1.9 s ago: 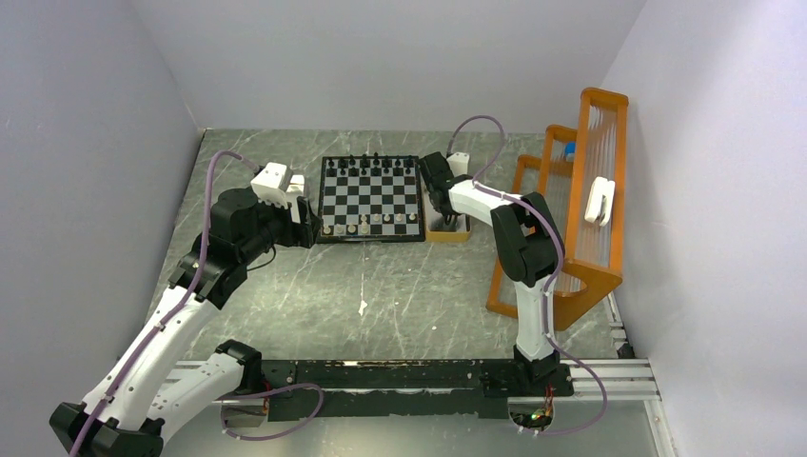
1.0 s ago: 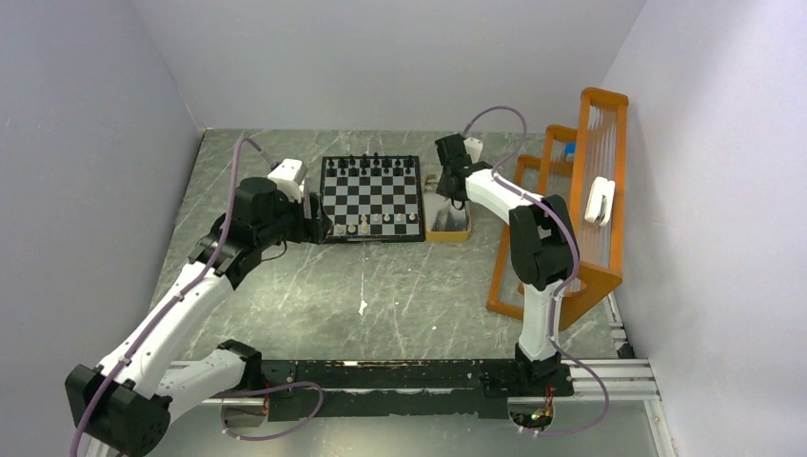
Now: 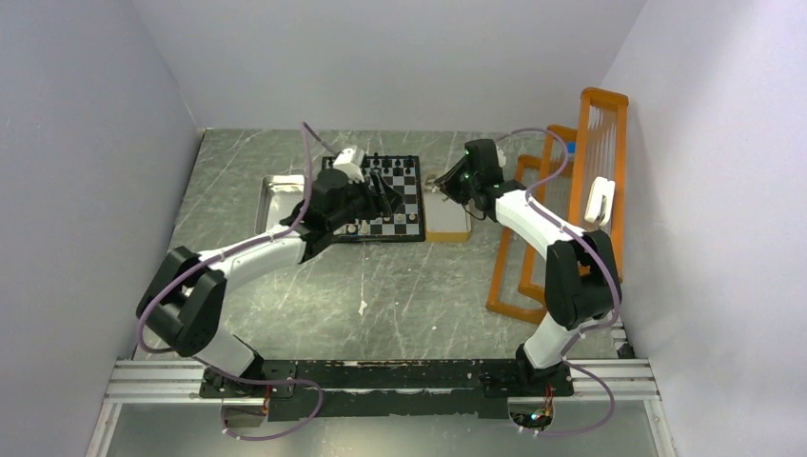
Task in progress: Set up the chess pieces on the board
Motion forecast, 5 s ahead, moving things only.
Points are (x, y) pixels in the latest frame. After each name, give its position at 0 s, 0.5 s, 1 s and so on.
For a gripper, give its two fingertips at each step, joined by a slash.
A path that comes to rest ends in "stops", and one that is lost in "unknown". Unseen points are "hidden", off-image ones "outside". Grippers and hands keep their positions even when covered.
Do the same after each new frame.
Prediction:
robot's left gripper: (386, 199)/(406, 199) (414, 189)/(431, 190) (428, 185)/(442, 186) (433, 184)/(442, 184) (435, 186)/(437, 186) (430, 188)/(432, 188) (429, 191)/(431, 191) (429, 195)/(431, 195) (428, 200)/(430, 201) (419, 205)/(421, 206) (390, 210)/(392, 210)
robot's right gripper: (438, 183)/(442, 187) (435, 174)/(439, 179) (435, 175)/(438, 180) (435, 173)/(438, 179) (435, 176)/(438, 181) (435, 179)/(439, 187) (437, 179)/(442, 188) (438, 180)/(443, 189) (438, 182)/(441, 190) (446, 181)/(452, 188) (445, 201)/(454, 203)

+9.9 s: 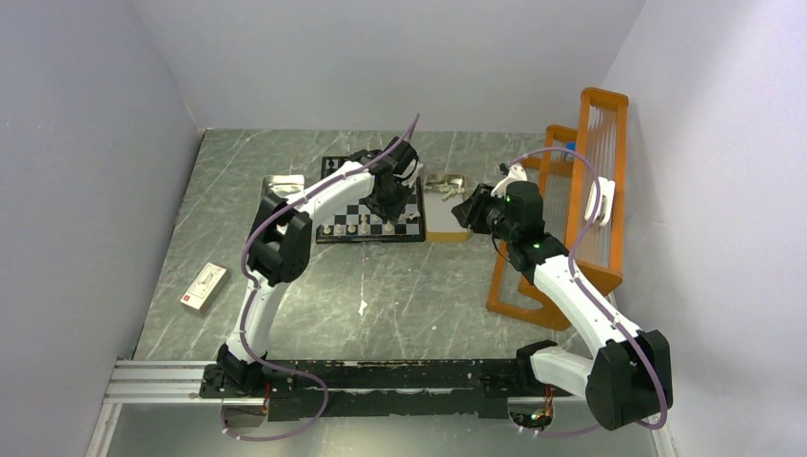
robot's left gripper: (391, 222)/(398, 226) (391, 223)/(398, 227) (392, 224)/(396, 227) (392, 225)/(395, 227) (391, 225)/(395, 227) (392, 226)/(394, 227) (392, 226)/(393, 227) (390, 227)/(392, 228) (391, 227)/(392, 228) (389, 224)/(397, 228) (354, 171)/(378, 177)
robot's right gripper: (454, 209)/(465, 211) (454, 209)/(465, 211) (454, 209)/(465, 211) (454, 209)/(465, 211) (454, 209)/(465, 211) (454, 207)/(464, 209) (454, 209)/(464, 211) (454, 209)/(464, 210) (454, 209)/(464, 211) (452, 210)/(464, 211) (423, 200)/(435, 196)

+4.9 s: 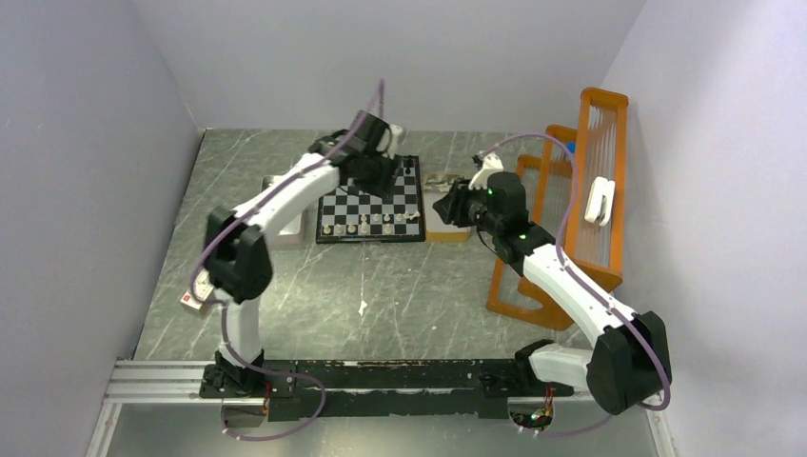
robot's left gripper: (377, 191)/(394, 197) (309, 181)/(344, 189) (284, 222)/(319, 231) (271, 216)/(307, 223) stops
robot's right gripper: (434, 204)/(446, 203) (409, 199)/(419, 191) (409, 217)/(413, 205) (412, 219)/(412, 208) (414, 221)/(414, 211) (410, 220)/(410, 212) (413, 223)/(413, 217) (411, 234)/(410, 225) (409, 235)/(408, 226) (406, 233)/(405, 229) (401, 228)/(401, 225)

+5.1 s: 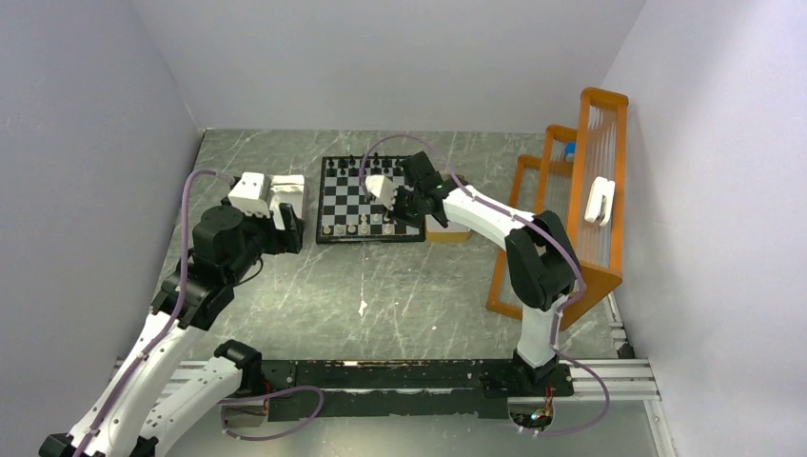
white chess pawn: hidden (378, 198) (378, 192) (378, 191) (379, 191) (380, 195) (381, 204) (381, 212) (380, 216) (384, 216) (394, 217)
robot's left gripper: (269, 216)/(304, 221) (317, 211)/(339, 214) (363, 203)/(373, 207) (382, 203)/(386, 207) (385, 196)/(386, 199) (387, 199)/(388, 200) (384, 210)/(386, 213) (382, 220)/(384, 224) (382, 221)/(384, 225) (379, 220)/(384, 227) (358, 219)/(378, 238)
robot's right gripper: (398, 222)/(399, 218) (380, 193)/(383, 192) (378, 181)/(380, 180) (378, 179)/(380, 178) (378, 180)/(379, 180) (379, 185)/(381, 184) (384, 188)/(389, 185) (380, 205)/(385, 202) (378, 212)/(382, 210) (379, 213)/(380, 212) (397, 211)/(399, 210)

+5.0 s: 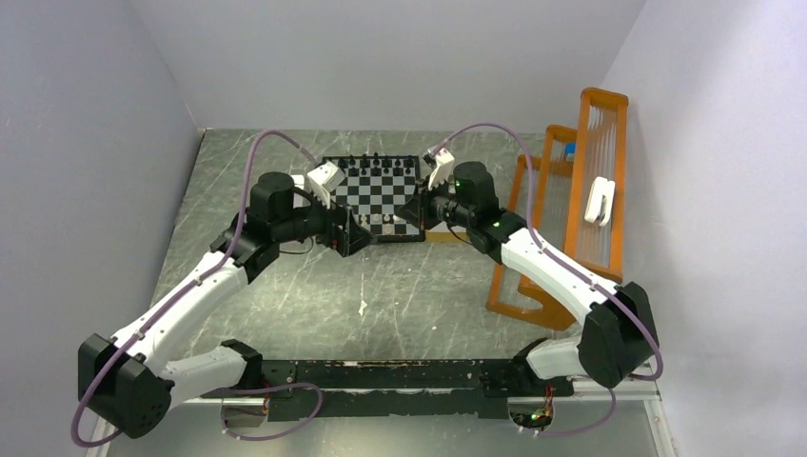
white chess pawn: (395, 217) hidden hidden hidden hidden hidden hidden hidden hidden hidden (411, 228)
robot's left gripper: (356, 220)/(376, 239) (305, 206)/(338, 223) (286, 202)/(323, 215) stops
robot's right gripper: (398, 211)/(401, 210) (402, 227)/(405, 226) (411, 227)/(415, 226) (409, 225)/(412, 224) (409, 225)/(412, 223) (410, 226)/(414, 224) (411, 230)/(417, 228) (401, 206)/(409, 203) (397, 199)/(403, 197) (400, 203)/(407, 200) (403, 209)/(409, 207)

